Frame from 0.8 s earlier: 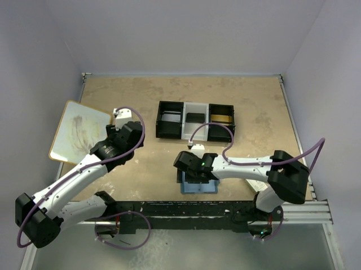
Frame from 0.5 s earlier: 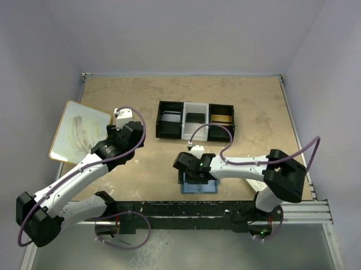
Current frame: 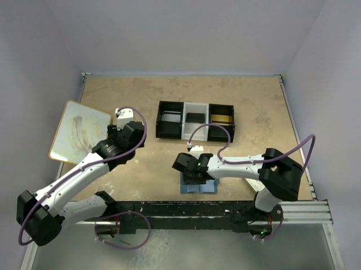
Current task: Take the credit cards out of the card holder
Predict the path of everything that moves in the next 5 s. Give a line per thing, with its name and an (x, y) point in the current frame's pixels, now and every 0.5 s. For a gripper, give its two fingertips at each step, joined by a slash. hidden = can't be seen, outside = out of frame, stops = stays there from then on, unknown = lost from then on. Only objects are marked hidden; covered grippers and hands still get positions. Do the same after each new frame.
robot's right gripper: (186, 181)/(195, 181) (185, 182)/(195, 181) (179, 177)/(195, 178) (190, 179)/(208, 181) (188, 173)/(206, 176) (196, 177)/(211, 179) (196, 178)/(212, 181) (198, 178)/(214, 181) (198, 179)/(212, 181) (198, 178)/(209, 180) (194, 177)/(210, 179)

